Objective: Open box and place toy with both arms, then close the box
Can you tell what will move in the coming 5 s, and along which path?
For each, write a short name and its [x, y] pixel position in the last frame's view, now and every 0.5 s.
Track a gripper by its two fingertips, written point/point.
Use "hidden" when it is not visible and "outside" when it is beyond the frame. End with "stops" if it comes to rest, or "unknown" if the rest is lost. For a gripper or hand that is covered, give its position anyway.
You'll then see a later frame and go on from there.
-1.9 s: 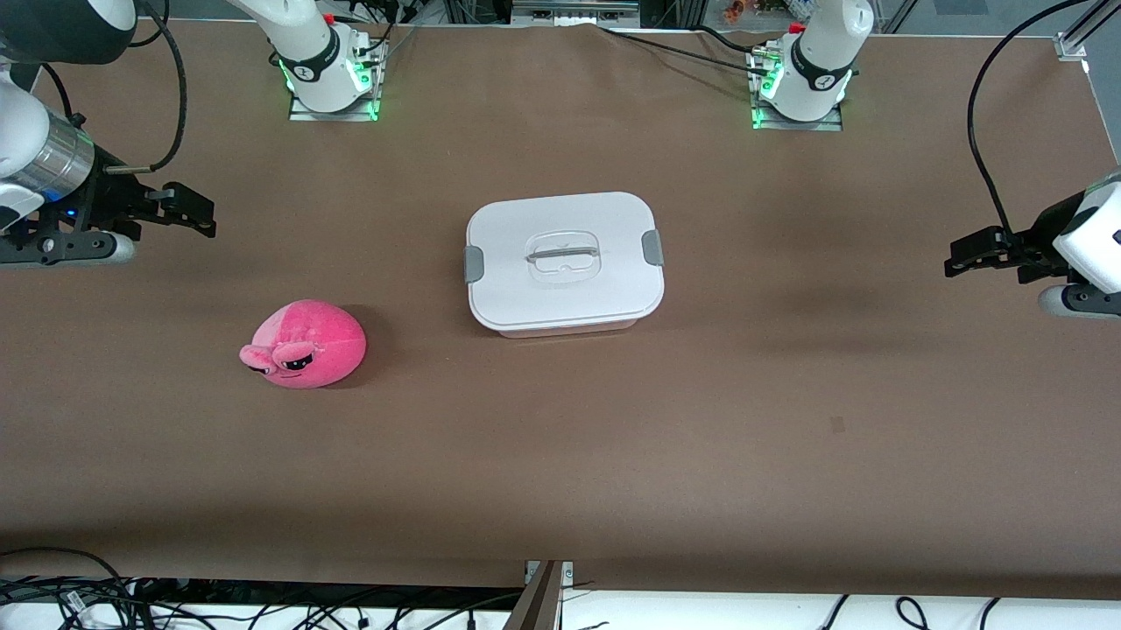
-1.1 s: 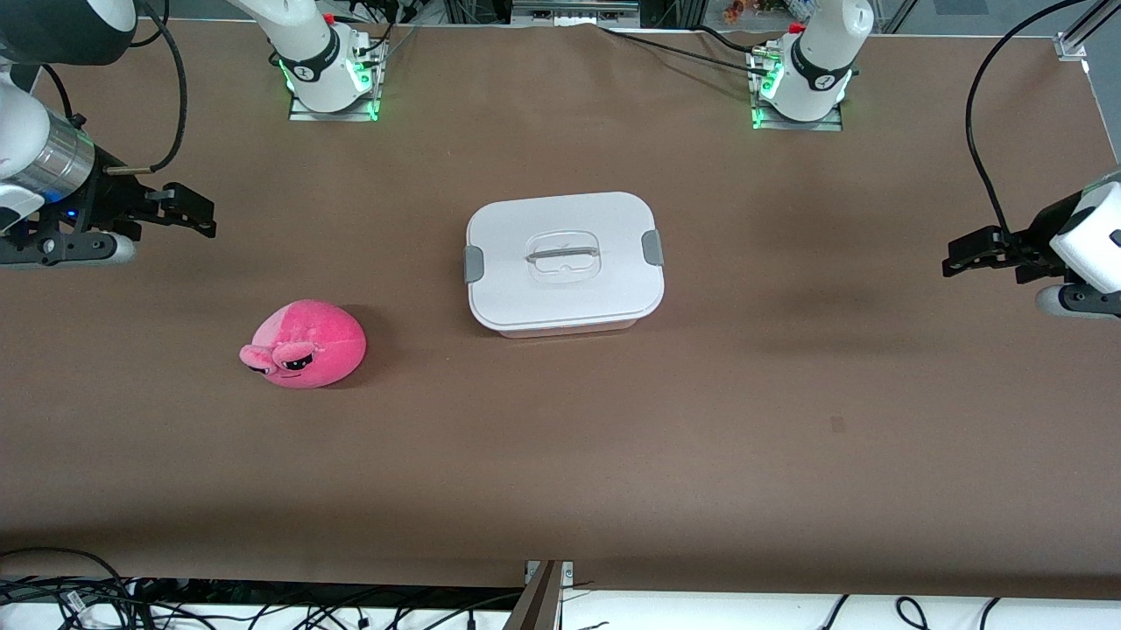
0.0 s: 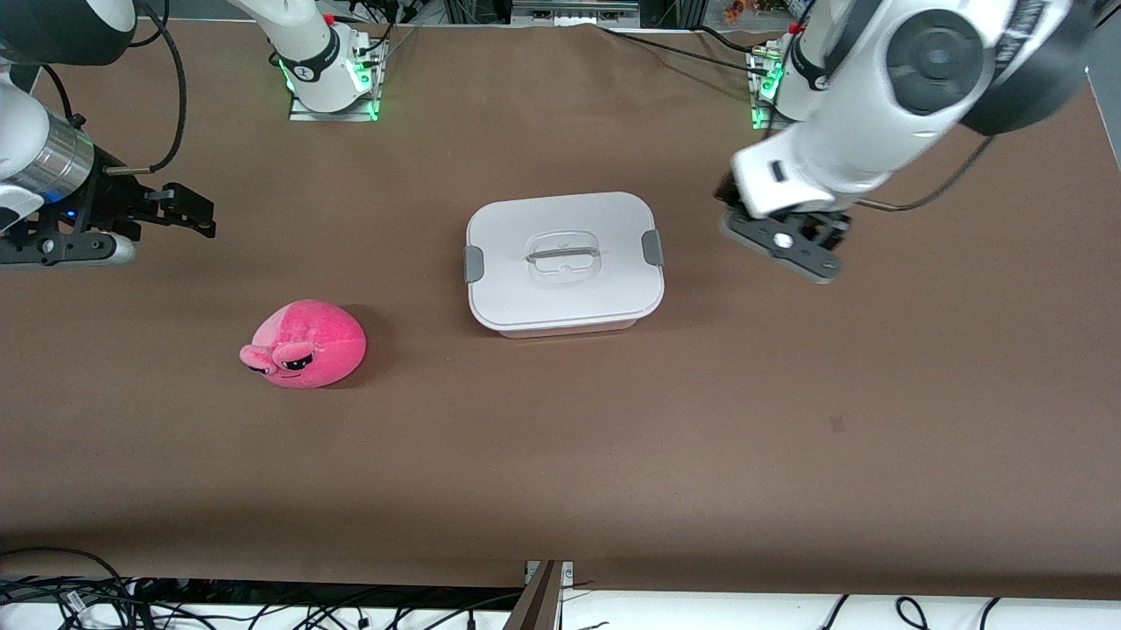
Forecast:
white box lid with grey handle: [564, 261] [564, 261] [564, 261] [564, 261] [564, 261] [564, 261] [564, 264] [586, 263] [721, 297] [877, 339] [944, 333]
robot's left gripper: [733, 215]/[793, 246] [638, 189]/[679, 233] [591, 205]/[608, 255] [559, 217]/[564, 266] [565, 227]/[570, 275] [569, 243]/[572, 272] [569, 253]/[569, 257] [581, 243]/[582, 247] [732, 296]/[734, 300] [904, 332]/[907, 336] [979, 321]/[981, 325]
robot's right gripper: [141, 234]/[210, 231] [141, 234]/[209, 231] [141, 234]/[209, 231] [140, 234]/[209, 231] [140, 234]/[209, 231] [140, 234]/[209, 231] [140, 234]/[209, 231] [140, 234]/[209, 231] [159, 253]/[224, 250] [211, 291]/[270, 286] [244, 316]/[298, 312]

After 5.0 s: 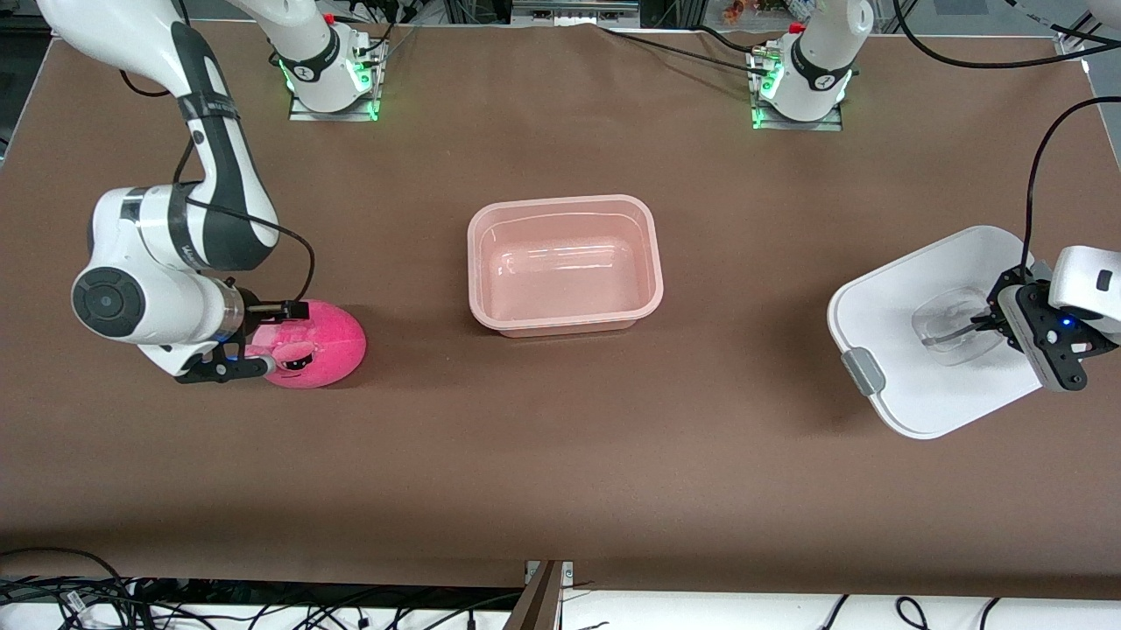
pink plush toy: [306, 343] [306, 343] [306, 344] [323, 331] [394, 298] [460, 273] [498, 261] [523, 258] [531, 268] [539, 278] [546, 277]
robot's right gripper: [245, 317]/[299, 313] [263, 332]/[310, 328] [281, 333]/[295, 330] [299, 321]/[302, 319] [355, 289]/[357, 285] [474, 232]/[474, 228] [502, 229]/[502, 225] [514, 244]/[514, 240] [518, 268]/[518, 264] [534, 301]/[534, 274] [558, 310]/[563, 265]

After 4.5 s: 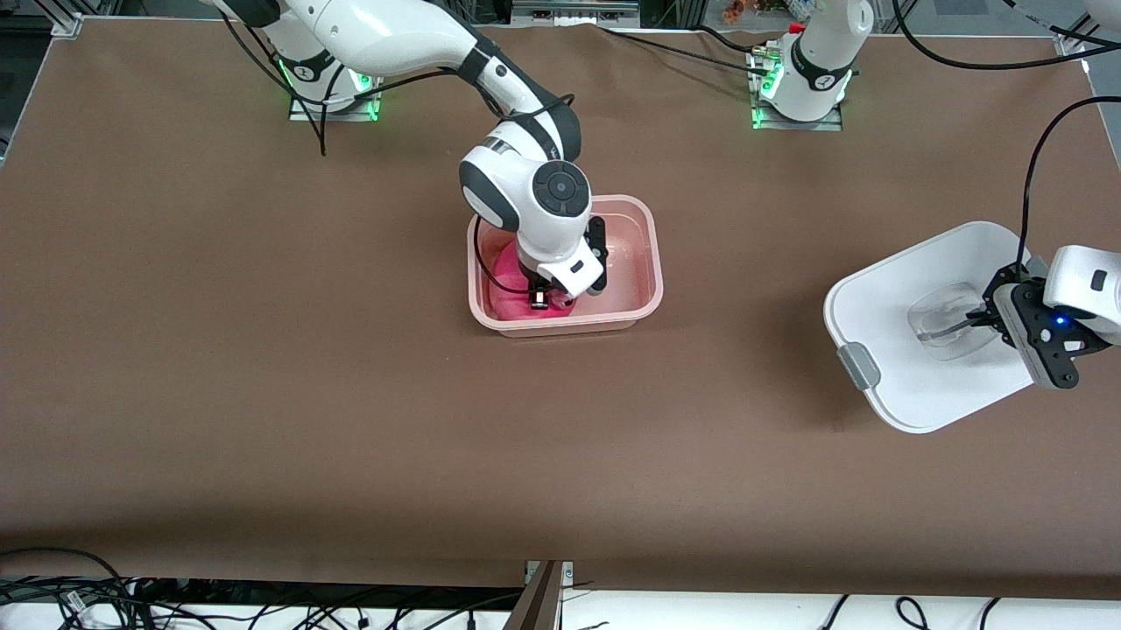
white box lid with grey handle: [941, 327] [928, 328] [916, 328] [904, 329] [755, 311] [610, 283] [571, 277] [566, 271] stops
robot's left gripper: [974, 316]/[976, 320] [974, 316]/[976, 320] [972, 316]/[974, 320] [928, 321]/[929, 325] [772, 308]/[772, 313] [617, 270]/[617, 274] [571, 266]/[571, 270] [572, 262]/[573, 266] stops
robot's right gripper: [535, 302]/[536, 275] [558, 310]/[563, 265] [559, 310]/[566, 265] [461, 338]/[487, 286] [304, 334]/[351, 281] [188, 235]/[254, 199] [165, 195]/[236, 181] [132, 200]/[205, 188] stops

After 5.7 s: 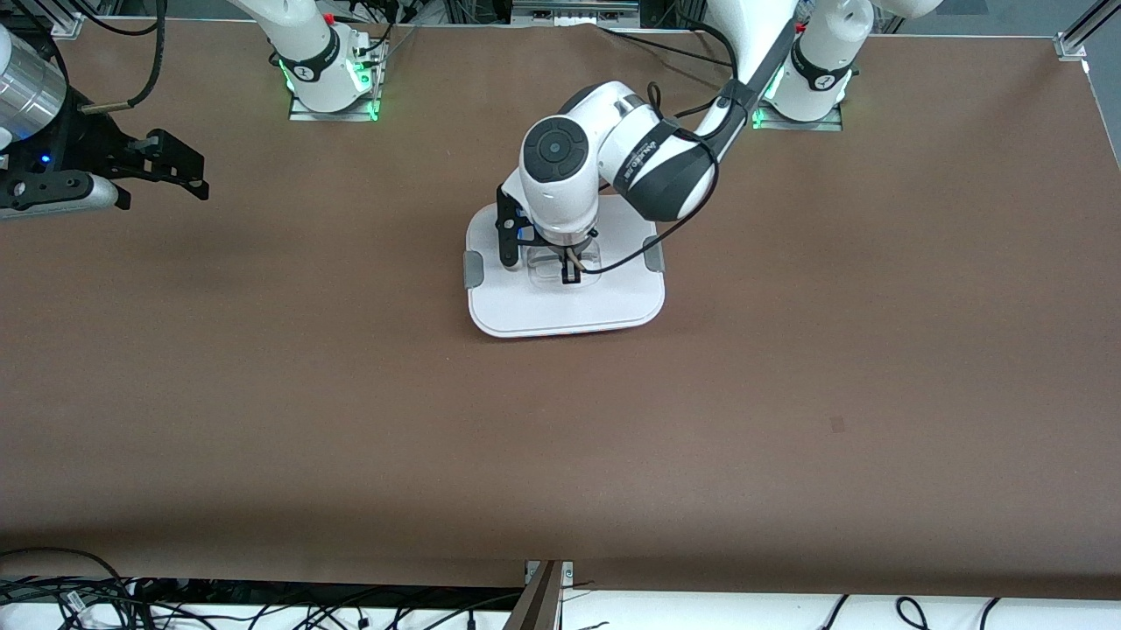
robot's left gripper: [571, 250]/[572, 268] [593, 265]/[608, 316] [680, 329]/[713, 378] [844, 380]/[902, 422] [926, 368]/[1000, 392] [955, 326]/[1026, 335] [957, 302]/[1023, 308] [933, 281]/[998, 290] stops

